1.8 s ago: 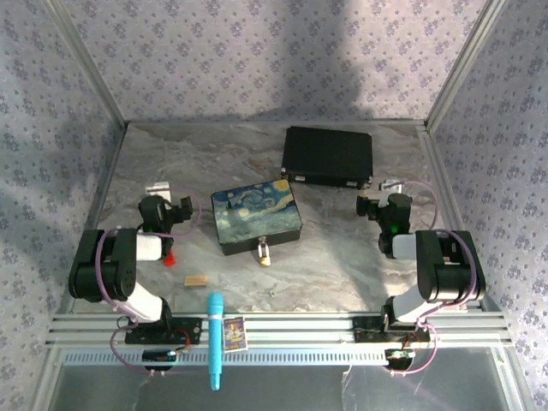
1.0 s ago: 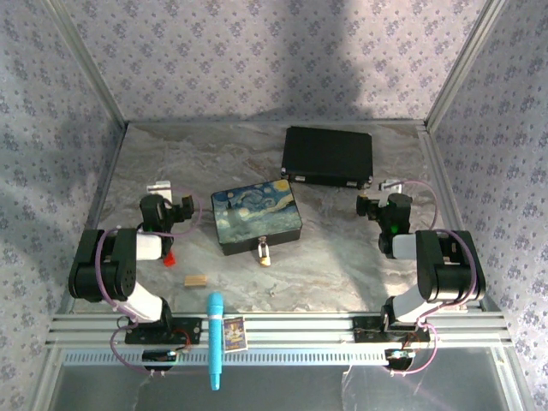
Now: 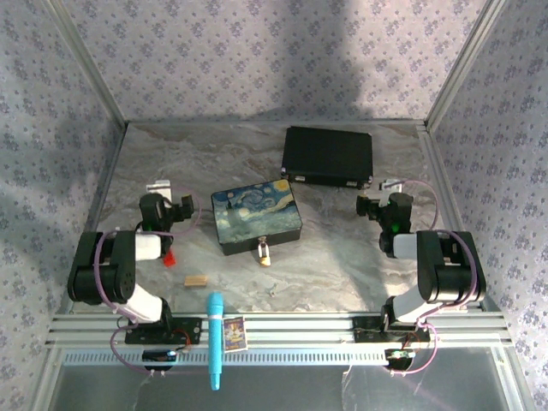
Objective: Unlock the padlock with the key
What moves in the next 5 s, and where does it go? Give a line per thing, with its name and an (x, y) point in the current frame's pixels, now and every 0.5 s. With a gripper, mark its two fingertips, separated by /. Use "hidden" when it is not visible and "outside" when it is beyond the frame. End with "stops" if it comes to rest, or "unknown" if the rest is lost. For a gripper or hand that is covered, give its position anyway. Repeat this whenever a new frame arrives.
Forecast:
robot's left gripper: (155, 200)/(184, 197) (137, 185)/(166, 173) (192, 212)/(216, 202) (226, 251)/(247, 245) (233, 253)/(254, 247) (231, 251)/(253, 244) (233, 251)/(254, 244) (239, 248)/(258, 241) (259, 248)/(272, 242) (269, 247)/(276, 243) (273, 241)/(273, 241)
robot's right gripper: (364, 196)/(393, 197) (372, 178)/(402, 183) (320, 215)/(343, 215) (282, 278)/(298, 272) (267, 287)/(282, 281) (276, 292)/(289, 287) (282, 291)/(289, 289) (289, 288)/(289, 288) (290, 260)/(290, 260) (282, 254)/(283, 254) (278, 252)/(292, 251)

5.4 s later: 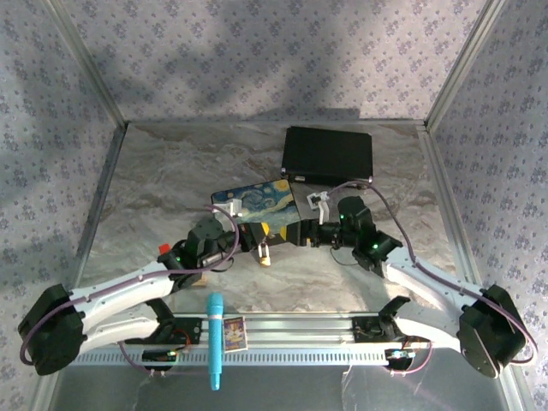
small silver key: (277, 235) (275, 235) (274, 235) (275, 235) (289, 240) (296, 248) (298, 252) (293, 255) (282, 257) (275, 253) (271, 251)
Starry Night tin box: (256, 217) (256, 217) (256, 217) (256, 217) (256, 217) (256, 217) (256, 217) (254, 215) (249, 212) (246, 210) (245, 208)
robot's left gripper: (267, 227)/(267, 227) (276, 229)/(276, 229) (276, 227)/(276, 227) (271, 223)/(277, 224) (258, 243)/(276, 243) (249, 255)/(267, 253) (256, 254)/(268, 252) (267, 253)/(270, 253) (260, 247)/(262, 245) (260, 242)/(261, 240) (260, 241)/(261, 239)
robot's right gripper: (281, 231)/(290, 230) (278, 237)/(281, 234) (277, 236)/(278, 235) (279, 237)/(279, 237) (294, 239)/(294, 239) (300, 249)/(300, 249) (304, 252)/(304, 252) (299, 257)/(299, 257) (286, 258)/(286, 258) (275, 249)/(275, 249) (278, 253)/(278, 253)

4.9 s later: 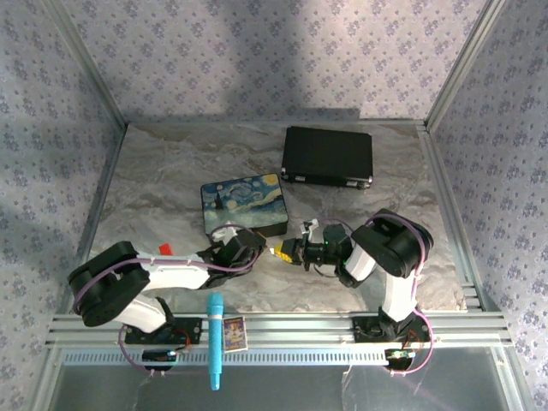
small silver key: (271, 250) (271, 253) (274, 250) (272, 248) (270, 247) (269, 247) (273, 253) (263, 251) (253, 248) stops
robot's left gripper: (260, 241)/(261, 239) (261, 239)/(262, 237) (261, 238)/(262, 236) (261, 237)/(262, 235) (260, 237)/(261, 235) (259, 239)/(263, 232) (255, 253)/(261, 240) (254, 253)/(258, 242) (249, 247)/(251, 242) (247, 249)/(250, 240) (245, 242)/(245, 242)
robot's right gripper: (275, 249)/(275, 250) (274, 252)/(275, 252) (276, 248)/(276, 248) (275, 245)/(275, 245) (274, 242)/(274, 243) (273, 243)/(273, 244) (277, 250)/(277, 250) (266, 247)/(266, 248) (259, 247)/(259, 248) (257, 245)/(257, 245) (251, 244)/(251, 245)

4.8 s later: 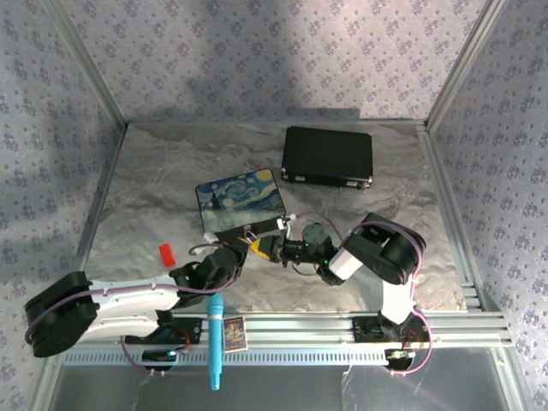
small silver key: (249, 247) hidden hidden (278, 205) (271, 195) (269, 190) (269, 191) (275, 202) (285, 224) (290, 228) (294, 230)
robot's left gripper: (247, 243)/(247, 243) (244, 231)/(244, 231) (265, 208)/(265, 208) (270, 187)/(270, 187) (273, 172)/(273, 172) (275, 172)/(275, 172) (271, 173)/(273, 173) (237, 197)/(259, 190) (237, 247)/(260, 238) (239, 243)/(263, 234) (235, 250)/(254, 245)
robot's right gripper: (253, 246)/(253, 246) (264, 228)/(273, 239) (285, 211)/(305, 204) (279, 196)/(284, 191) (273, 192)/(272, 188) (272, 187)/(271, 185) (271, 186)/(271, 186) (280, 200)/(280, 200) (290, 227)/(290, 227) (294, 231)/(295, 231) (298, 232)/(298, 232)

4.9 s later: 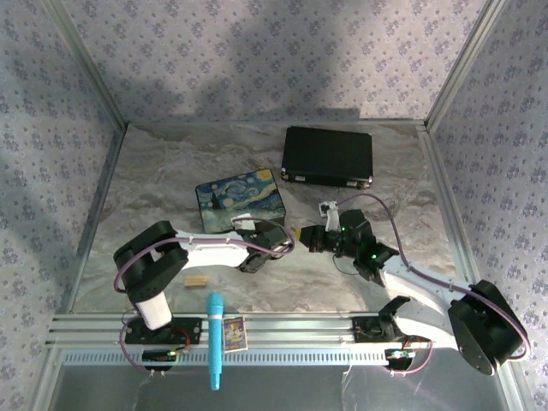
small silver key: (295, 230) (294, 231) (293, 232) (293, 236) (285, 242) (277, 247) (271, 250) (269, 251) (268, 249) stops
robot's left gripper: (237, 247)/(256, 241) (236, 249)/(258, 243) (246, 244)/(262, 242) (244, 244)/(255, 243) (247, 246)/(253, 243) (250, 249)/(255, 245) (254, 246)/(259, 241) (256, 244)/(261, 239) stops
robot's right gripper: (297, 232)/(297, 232) (297, 232)/(298, 233) (298, 234)/(298, 234) (297, 237)/(297, 237) (291, 242)/(291, 242) (277, 248)/(277, 248) (275, 252)/(275, 252) (273, 254)/(273, 254) (270, 251)/(270, 251) (271, 248)/(271, 248) (274, 247)/(274, 247)

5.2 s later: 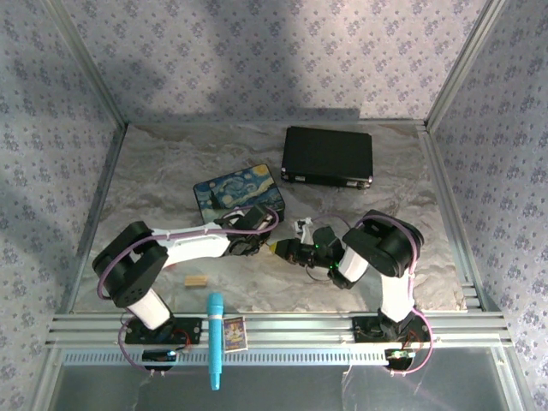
robot's right gripper: (272, 247)/(272, 247) (270, 246)/(270, 246) (268, 245)/(268, 245) (265, 243)/(265, 243) (269, 251)/(272, 253) (271, 251)/(271, 251) (271, 250)/(275, 251) (289, 251)/(302, 242) (273, 250)/(283, 243) (269, 250)/(272, 249) (266, 252)/(267, 252)

